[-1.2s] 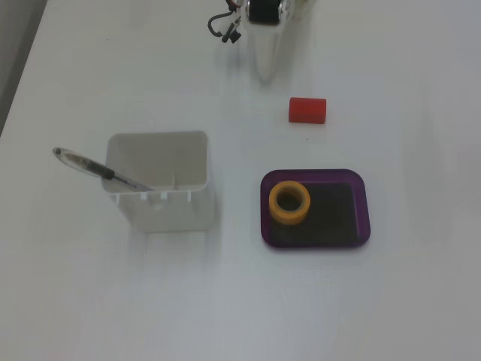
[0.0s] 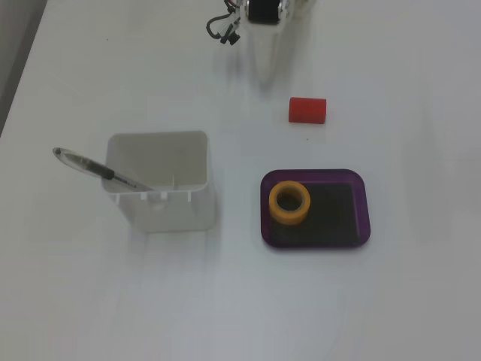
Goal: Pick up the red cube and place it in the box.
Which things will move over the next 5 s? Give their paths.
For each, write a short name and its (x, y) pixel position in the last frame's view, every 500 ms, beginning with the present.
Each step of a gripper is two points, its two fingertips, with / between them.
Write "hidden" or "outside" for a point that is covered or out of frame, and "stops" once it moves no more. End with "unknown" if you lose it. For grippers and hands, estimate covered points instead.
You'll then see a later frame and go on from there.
red cube: (307, 111) (307, 111) (307, 111) (307, 111) (308, 109) (310, 102) (341, 114) (346, 154) (333, 200) (334, 202) (332, 205)
gripper: (265, 75)/(264, 76) (263, 68)/(262, 68) (291, 78)/(291, 86) (307, 86)/(306, 115) (305, 97)/(303, 123) (309, 100)/(309, 105) (339, 109)/(341, 112) (361, 171)/(364, 175) (331, 198)/(332, 202) (334, 198)/(335, 202) (331, 191)/(336, 206)

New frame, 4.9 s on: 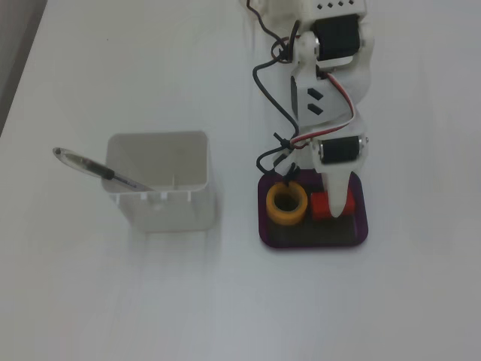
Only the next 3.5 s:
gripper: (331, 194)/(335, 205) (338, 142)/(346, 154) (284, 52)/(283, 58) (278, 82)/(277, 85) (277, 87)/(276, 92) (278, 84)/(278, 84) stops

